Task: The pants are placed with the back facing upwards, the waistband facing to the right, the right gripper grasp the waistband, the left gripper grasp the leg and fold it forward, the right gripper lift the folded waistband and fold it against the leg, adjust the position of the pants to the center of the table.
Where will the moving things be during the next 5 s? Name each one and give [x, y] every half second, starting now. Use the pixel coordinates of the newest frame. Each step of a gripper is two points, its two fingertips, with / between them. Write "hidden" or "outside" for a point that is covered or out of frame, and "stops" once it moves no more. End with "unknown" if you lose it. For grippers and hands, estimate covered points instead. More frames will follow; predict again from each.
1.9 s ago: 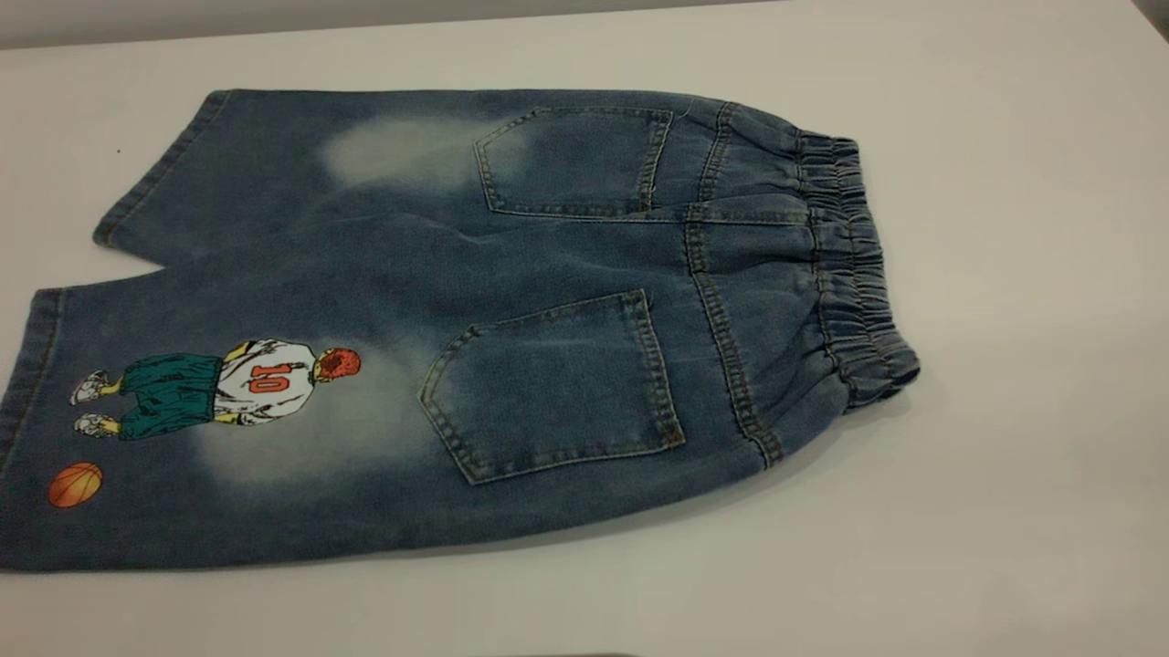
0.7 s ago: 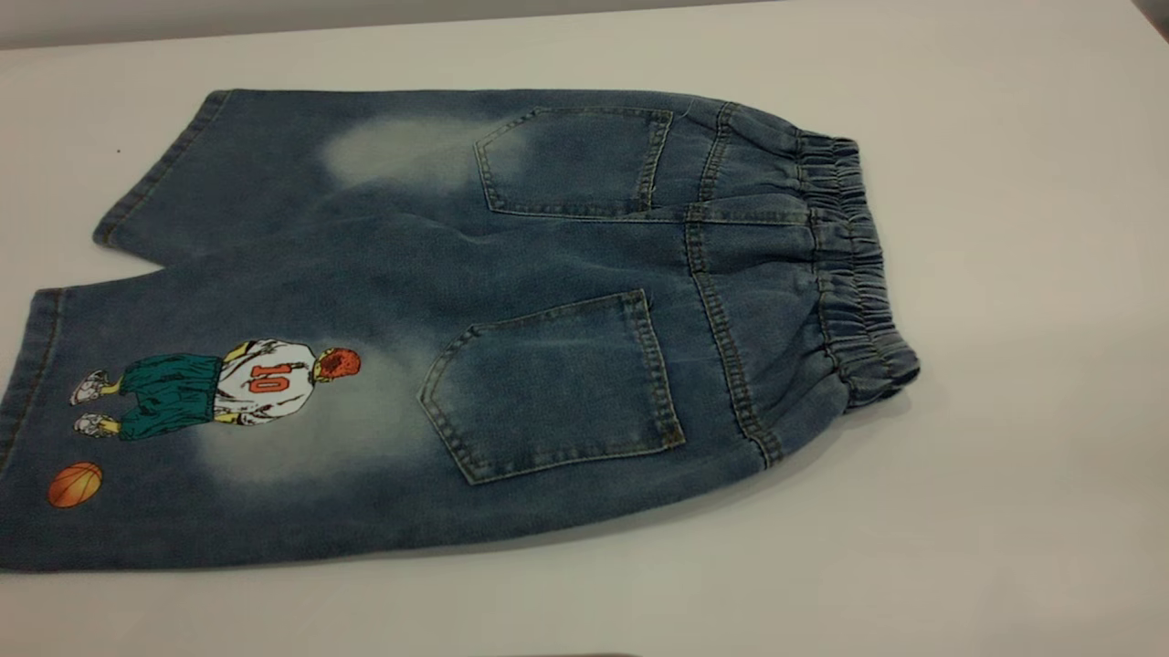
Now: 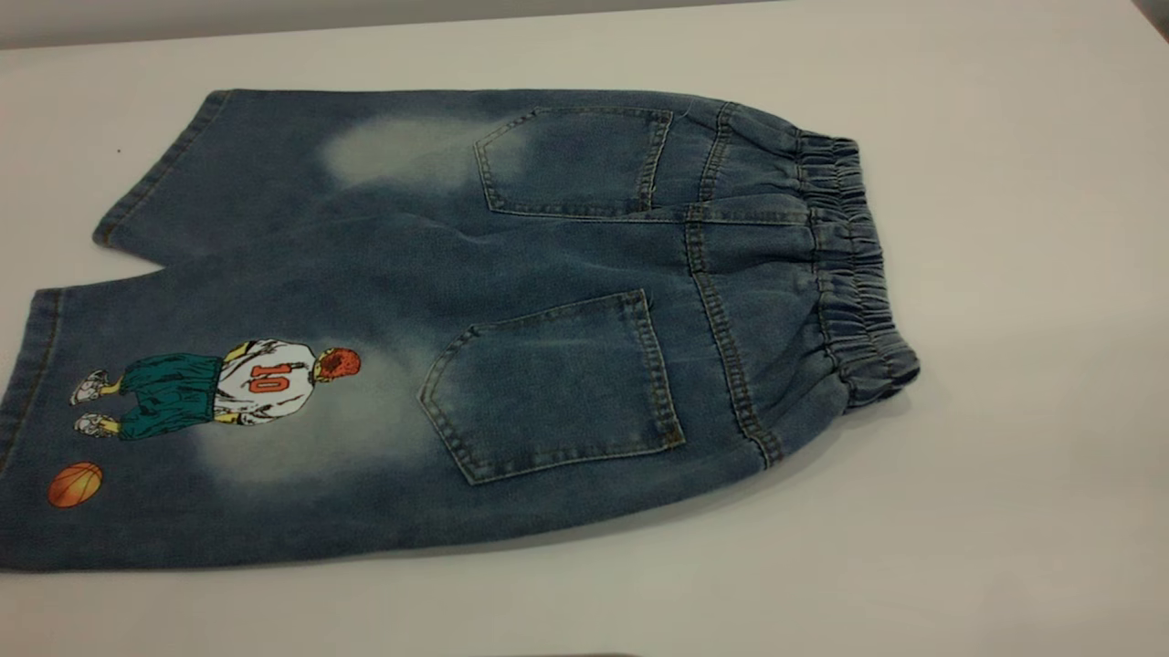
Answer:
robot's left gripper: outside outside outside outside/[58, 126] [36, 118]/[117, 107] [37, 118]/[118, 107] [38, 118]/[118, 108] [30, 123]/[111, 117] outside/[17, 324] outside outside/[14, 520]
robot's right gripper: outside outside [1119, 172]/outside [877, 315]/[954, 373] [814, 347]/[881, 409] [794, 354]/[856, 412] [784, 362]/[845, 421] [813, 380]/[831, 395] [782, 356]/[786, 360] [779, 353]/[783, 357] [832, 284]/[834, 289]

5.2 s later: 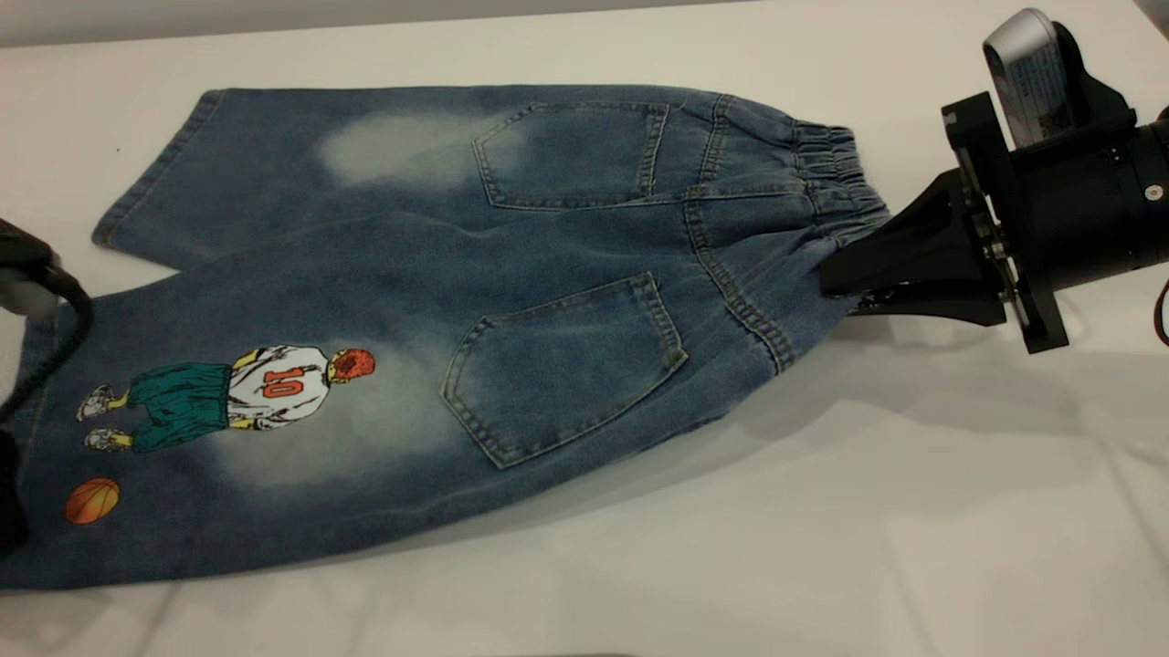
blue denim pants: [433, 310] [433, 310] [429, 301] [438, 307] [455, 302] [490, 255] [513, 233] [514, 220] [511, 212] stops
robot's left gripper: outside/[33, 532] [6, 529]/[66, 567] [45, 530]/[62, 542] [93, 498]/[100, 503] [11, 354]/[20, 359] outside [86, 91]/[95, 93] [161, 96]/[169, 97] [173, 94]/[202, 94] [144, 126]/[215, 123] [230, 128]/[297, 133]
robot's right gripper: [831, 280]/[833, 285] [830, 278]/[833, 283] [828, 273]/[830, 278] [822, 264]/[824, 270] [844, 309]/[847, 315] [858, 197]/[860, 205] [855, 186]/[857, 193] [842, 190]/[844, 197] [842, 147]/[851, 177] [794, 48]/[813, 155] [761, 248]/[817, 325]

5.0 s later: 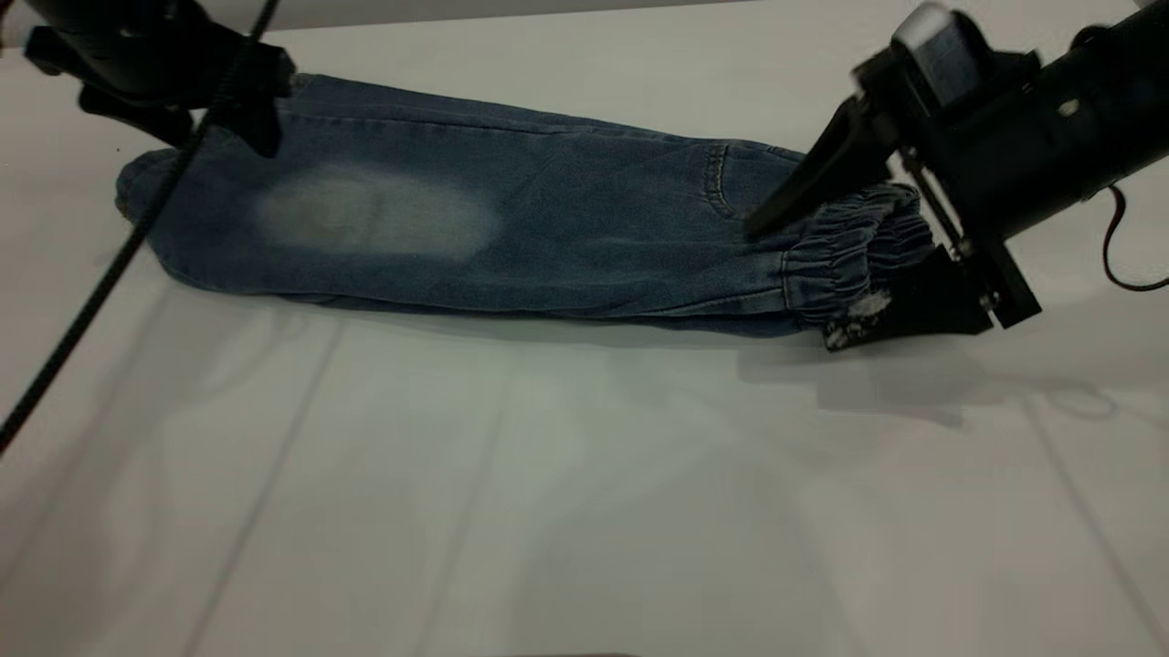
blue denim pants: [511, 210] [511, 207] [516, 201] [524, 201] [563, 205] [568, 206] [578, 213] [568, 223] [550, 224] [534, 242] [504, 256]
robot's left gripper: [224, 128]/[292, 133] [255, 130]/[322, 137] [328, 137]/[392, 151] [487, 201]/[546, 223] [649, 257]/[710, 287] [548, 241]/[609, 267] [590, 275]/[650, 305] outside outside outside outside
robot's right gripper: [761, 242]/[814, 321] [773, 267]/[828, 344] [812, 260]/[836, 288] [801, 200]/[806, 206] outside outside outside outside [544, 45]/[552, 48] [473, 168]/[494, 170] [293, 162]/[383, 173]

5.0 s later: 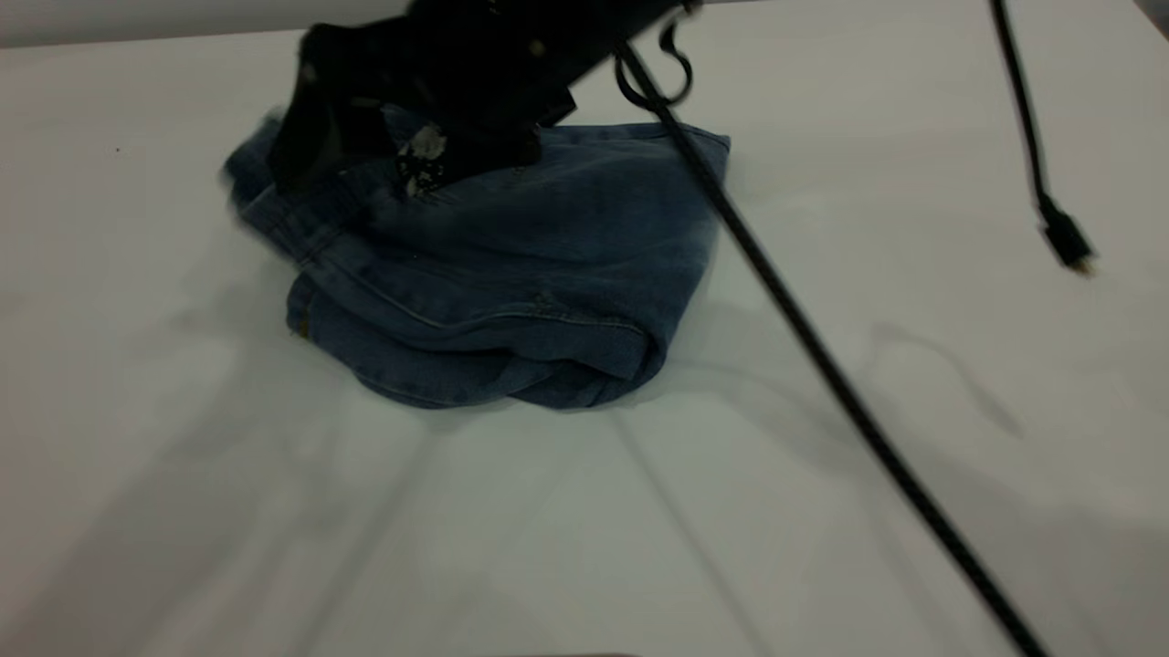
blue denim pants: [504, 256] [491, 261] [492, 265] [501, 274] [518, 283] [535, 293] stops
robot's right gripper: [293, 162]/[383, 173] [360, 142]/[454, 167] [354, 226]/[426, 262] [429, 334]/[505, 349] [461, 280]/[538, 280] outside outside outside outside outside outside

